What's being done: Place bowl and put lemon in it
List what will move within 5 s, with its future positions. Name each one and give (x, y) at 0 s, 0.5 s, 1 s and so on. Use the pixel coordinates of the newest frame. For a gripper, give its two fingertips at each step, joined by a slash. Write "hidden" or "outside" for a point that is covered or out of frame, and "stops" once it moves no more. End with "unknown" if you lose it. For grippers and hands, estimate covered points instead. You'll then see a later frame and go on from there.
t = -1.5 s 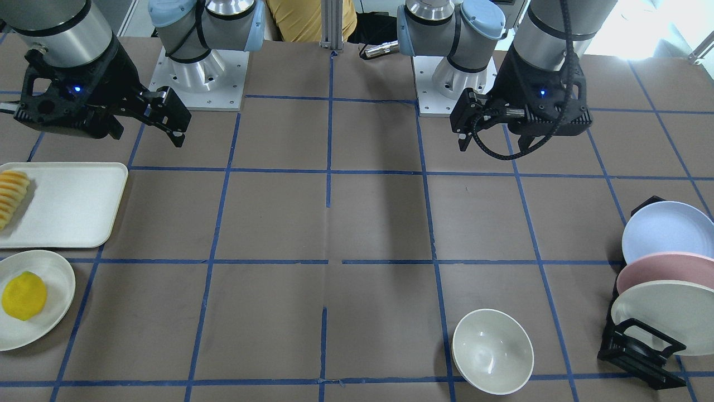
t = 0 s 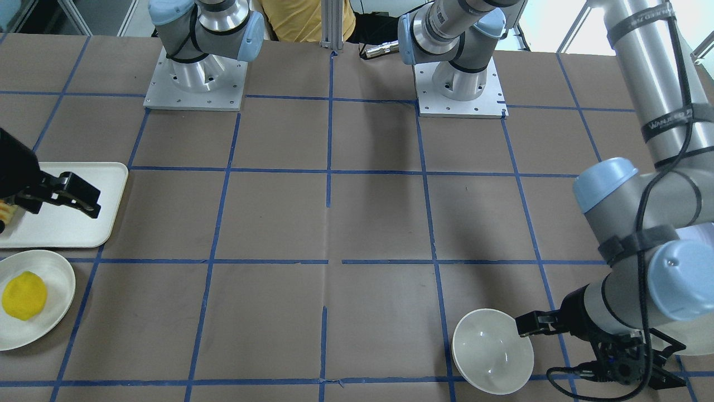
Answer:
white bowl: (492, 352) (491, 350) (490, 348) (448, 321) (396, 290) (345, 258) (332, 252) stops
yellow lemon: (23, 296) (23, 296) (23, 296) (20, 291) (17, 285) (13, 279) (25, 258) (83, 244) (156, 235) (244, 234) (293, 244)
robot's left gripper: (569, 328)/(523, 330) (539, 345)/(499, 346) (518, 346)/(512, 346) (521, 345)/(521, 345) (452, 298)/(452, 298) (374, 259)/(374, 259) (361, 253)/(361, 253) (389, 260)/(365, 260) (464, 216)/(415, 215) (503, 176)/(450, 175) (494, 164)/(440, 160)
robot's right gripper: (97, 211)/(43, 206) (49, 257)/outside (40, 286)/outside (39, 294)/outside (44, 295)/(1, 299) (34, 281)/(2, 283) (41, 261)/(6, 261) (87, 246)/(52, 242) (170, 241)/(135, 236) (266, 233)/(232, 230) (313, 247)/(282, 245)

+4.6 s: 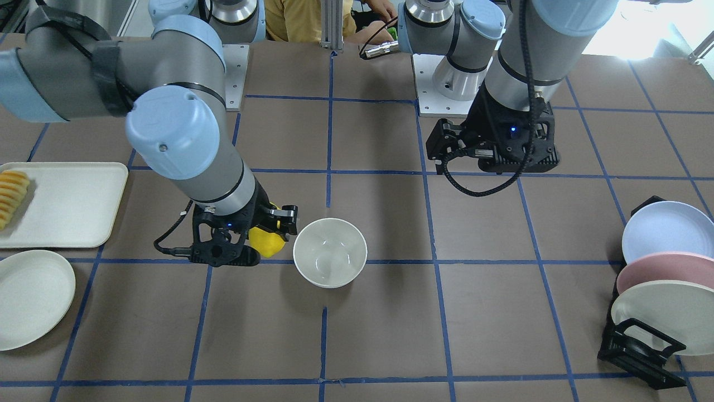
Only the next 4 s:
yellow lemon: (269, 234) (302, 247) (326, 257) stops
robot's left gripper: (494, 171)/(440, 171) (502, 163)/(448, 159) (509, 160)/(455, 156) stops
robot's right gripper: (283, 235)/(250, 233) (320, 250)/(290, 248) (344, 256)/(316, 255) (346, 260)/(319, 258) (345, 257)/(315, 256) (328, 240)/(284, 235) (236, 204)/(186, 192) (197, 144)/(143, 131) (196, 129)/(139, 121)

